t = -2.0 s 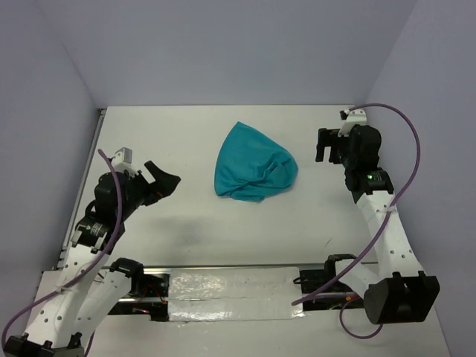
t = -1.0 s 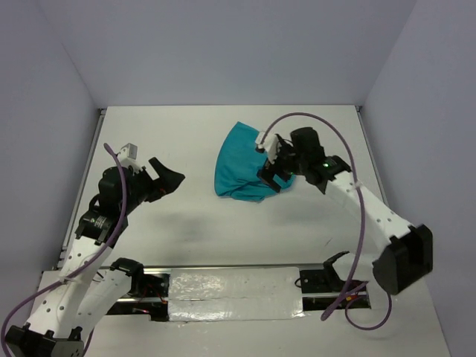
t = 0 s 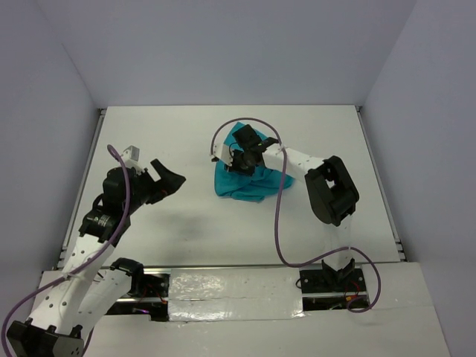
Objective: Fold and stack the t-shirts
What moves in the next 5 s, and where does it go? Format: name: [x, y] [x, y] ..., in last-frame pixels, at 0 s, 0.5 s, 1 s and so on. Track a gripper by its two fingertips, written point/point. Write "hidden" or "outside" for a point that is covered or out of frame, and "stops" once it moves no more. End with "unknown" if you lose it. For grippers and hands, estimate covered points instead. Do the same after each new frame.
teal t-shirt: [252, 167] [248, 173] [222, 169] [227, 157] [227, 156] [226, 155] [227, 153] [233, 154] [250, 154] [280, 161] [229, 192]
robot's left gripper: [166, 186]/[184, 177] [169, 187]/[186, 178] [168, 185]/[185, 178] [178, 181]/[193, 177] [187, 168]/[198, 165] [192, 166]/[201, 165] [199, 157]/[203, 159] [205, 152]/[205, 153] [221, 148]/[221, 148] [240, 161]/[240, 161] [223, 141]/[223, 141]
robot's right gripper: [240, 174]/[240, 171] [229, 149]/[229, 149] [219, 107]/[219, 107] [219, 94]/[219, 94] [221, 93]/[221, 93] [223, 91]/[223, 91] [227, 88]/[227, 88] [231, 89]/[231, 89] [278, 84]/[278, 84] [318, 93]/[318, 93] [283, 130]/[283, 130]

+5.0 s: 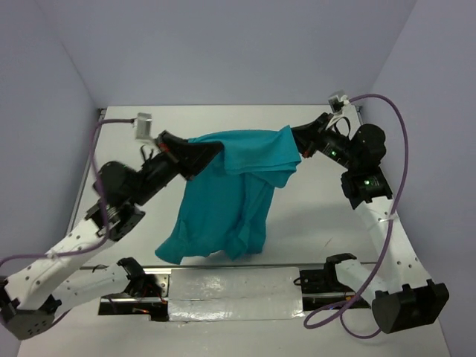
teal t-shirt: [228, 193] [247, 184] [252, 177] [252, 177] [252, 177] [252, 177] [251, 180] [226, 186] [209, 187] [194, 192] [189, 198]
robot's left gripper: [223, 141]/[223, 141] [261, 118]/[261, 118] [254, 103]/[267, 98] [250, 172]/[260, 173] [250, 210]/[263, 213] [262, 205]/[263, 205] [252, 188]/[252, 188] [214, 171]/[214, 171] [200, 162]/[200, 162] [175, 135]/[175, 135] [188, 123]/[188, 123]
robot's right gripper: [283, 130]/[283, 130] [308, 141]/[310, 141] [305, 143]/[322, 138] [284, 174]/[292, 157] [286, 174]/[296, 157] [289, 174]/[299, 158] [291, 174]/[301, 158] [275, 181]/[285, 163] [238, 195]/[250, 180] [233, 205]/[238, 184] [234, 235]/[225, 207]

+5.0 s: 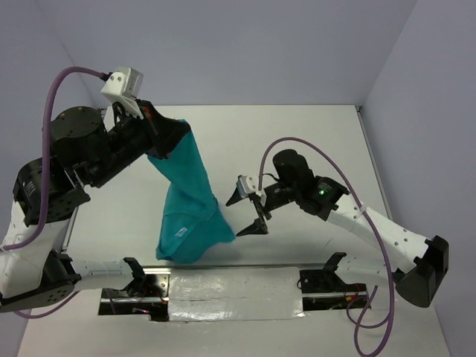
teal t-shirt: [188, 199] [199, 188] [193, 210] [186, 229] [184, 234] [177, 249] [178, 249] [178, 249] [200, 189] [231, 186] [237, 184]
robot's left gripper: [188, 123]/[188, 123] [192, 124]/[192, 124] [186, 145]/[186, 145] [162, 191]/[162, 191] [163, 214]/[163, 214] [149, 255]/[149, 255] [157, 254]/[157, 254] [156, 253]/[156, 253] [168, 211]/[168, 211] [184, 176]/[184, 176] [180, 166]/[180, 166]
robot's right gripper: [235, 234]/[226, 206] [236, 201]/[242, 176] [247, 199]/[246, 171] [232, 200]/[225, 172] [213, 210]/[202, 186] [196, 209]/[184, 186] [173, 222]/[156, 201] [163, 220]/[161, 219] [198, 153]/[198, 153] [251, 178]/[251, 178] [272, 170]/[272, 170]

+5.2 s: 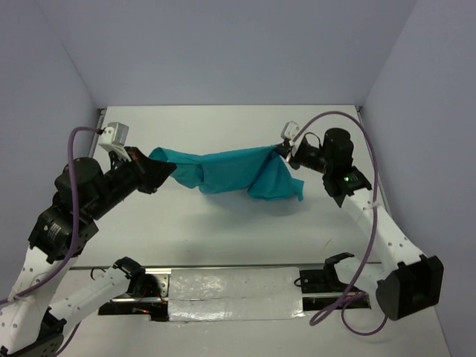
teal t-shirt: [231, 172] [225, 173] [216, 180] [211, 183] [210, 183] [210, 183] [210, 183] [214, 182] [225, 175] [239, 165] [228, 182]
robot's left gripper: [176, 162]/[176, 162] [185, 153]/[185, 153] [180, 187]/[180, 187] [174, 187]/[174, 187] [173, 189]/[173, 189] [173, 189]/[173, 189] [171, 190]/[171, 190] [171, 190]/[171, 190] [167, 164]/[167, 164] [154, 146]/[154, 146] [121, 118]/[121, 118]
robot's right gripper: [272, 146]/[272, 146] [236, 106]/[237, 105] [216, 156]/[220, 146] [239, 168]/[244, 153] [240, 210]/[245, 194] [235, 215]/[241, 200] [236, 215]/[239, 207] [250, 185]/[250, 185] [293, 114]/[293, 114] [321, 113]/[321, 113] [330, 125]/[330, 125]

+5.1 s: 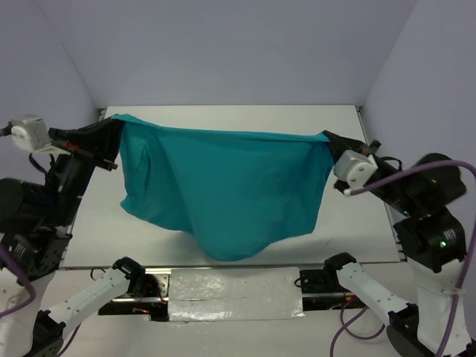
teal t-shirt: [226, 185] [221, 187] [227, 181] [230, 169] [231, 169] [229, 172] stops
robot's left gripper: [123, 113]/[123, 113] [173, 118]/[173, 118] [186, 115]/[186, 115] [186, 104]/[186, 104] [194, 117]/[194, 117] [179, 104]/[194, 102] [189, 134]/[198, 131] [188, 133]/[197, 130] [186, 126]/[197, 124] [187, 123]/[197, 121] [188, 129]/[197, 127]
robot's right gripper: [321, 128]/[321, 128] [288, 142]/[288, 142] [281, 131]/[281, 131] [290, 121]/[290, 121] [289, 126]/[289, 126] [291, 133]/[291, 133] [292, 142]/[292, 142] stops

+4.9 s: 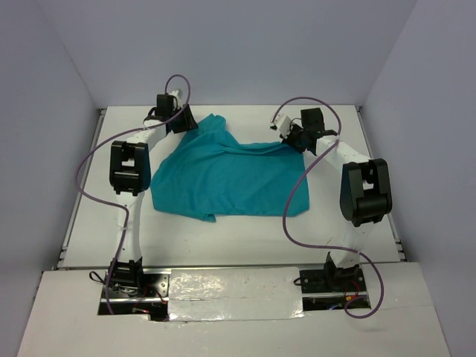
teal t-shirt: [228, 173] [228, 173] [228, 173] [229, 173] [230, 169] [232, 159] [228, 129] [226, 122] [225, 153] [227, 185] [234, 175]
robot's left gripper: [188, 129]/[197, 126] [188, 129]/[199, 127] [188, 131]/[199, 129] [194, 132]/[194, 132] [182, 122]/[182, 122] [171, 100]/[171, 100] [158, 78]/[158, 78] [128, 73]/[128, 73] [103, 88]/[103, 88] [158, 121]/[158, 121] [170, 116]/[170, 116]
robot's right gripper: [292, 144]/[292, 144] [291, 144]/[291, 144] [291, 144]/[291, 144] [292, 144]/[292, 144] [294, 129]/[294, 129] [296, 114]/[296, 114] [305, 89]/[305, 89] [327, 76]/[327, 76] [330, 97]/[330, 97] [309, 126]/[309, 126] [300, 122]/[300, 122]

